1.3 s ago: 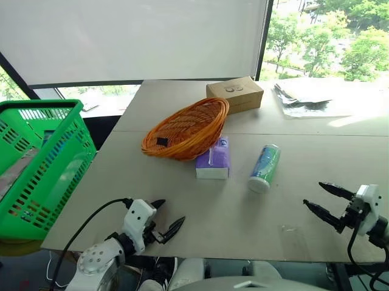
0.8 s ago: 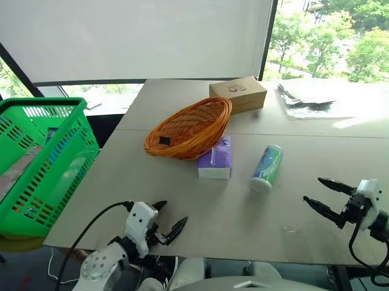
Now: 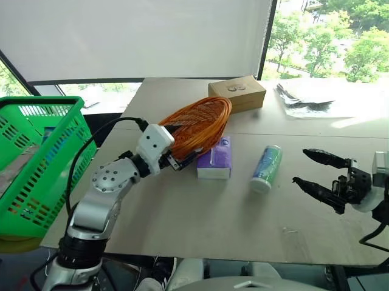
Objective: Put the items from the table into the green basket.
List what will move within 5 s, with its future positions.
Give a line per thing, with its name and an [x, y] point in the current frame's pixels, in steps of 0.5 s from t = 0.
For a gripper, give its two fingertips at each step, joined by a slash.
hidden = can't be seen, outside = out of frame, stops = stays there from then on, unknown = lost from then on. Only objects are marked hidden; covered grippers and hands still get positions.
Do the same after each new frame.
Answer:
orange wicker basket: [188, 129] [182, 123] [145, 54] [154, 95] [155, 100] [155, 104] [155, 100] [170, 96] [184, 95] [179, 97] [166, 100]
purple tissue pack: [215, 157] [211, 156] [211, 156] [205, 156] [204, 158] [202, 159] [106, 95] [39, 92] [24, 136] [20, 160] [10, 169]
blue-green cylindrical pack: [266, 169] [261, 167] [261, 167] [256, 165] [255, 165] [253, 165] [255, 165] [267, 168] [276, 171] [273, 171] [264, 169]
left gripper: [182, 125]/[202, 148] [185, 147]/[198, 157] [162, 82]/[170, 89] [180, 101]/[198, 115] [189, 134]/[199, 148] [194, 162]/[201, 174] [94, 99]/[100, 112] [26, 96]/[39, 108] [77, 103]/[94, 108] [138, 114]/[152, 117] [164, 141]/[172, 151]
right gripper: [303, 151]/[292, 179] [303, 152]/[290, 180] [297, 138]/[282, 164] [300, 143]/[283, 167] [308, 149]/[293, 173] [315, 153]/[301, 179] [284, 130]/[273, 160] [257, 109]/[246, 140] [262, 111]/[249, 139] [270, 127]/[255, 149] [265, 143]/[250, 158]

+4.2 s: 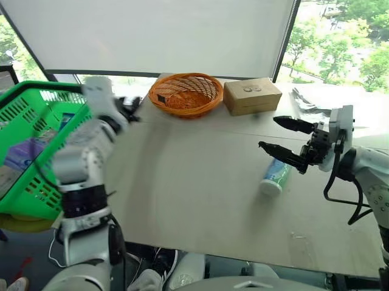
orange wicker basket: [186, 96] [174, 99] [161, 101] [157, 102] [157, 102] [152, 100] [151, 99] [152, 99] [150, 99] [157, 96] [167, 94]
purple tissue pack: [26, 155] [16, 164] [6, 172] [2, 174] [2, 173] [2, 178] [3, 178] [3, 177] [2, 178] hidden [7, 166]
blue-green cylindrical pack: [278, 172] [269, 170] [261, 168] [258, 168] [254, 167] [236, 131] [218, 125] [210, 129] [182, 118] [63, 87] hidden
left gripper: [123, 98]/[140, 98] [148, 125]/[160, 131] [174, 152]/[180, 164] [185, 162]/[189, 177] [187, 162]/[192, 177] [193, 127]/[200, 132] [201, 119]/[208, 120] [207, 118]/[215, 119] [187, 108]/[194, 110] [66, 75]/[75, 76] outside
right gripper: [273, 118]/[258, 144] [268, 134]/[253, 153] [263, 149]/[248, 162] [265, 160]/[246, 165] [264, 163]/[245, 168] [248, 132]/[228, 140] [234, 124]/[214, 139] [230, 127]/[212, 147] [244, 125]/[229, 149] [241, 102]/[238, 138] [237, 106]/[232, 142]

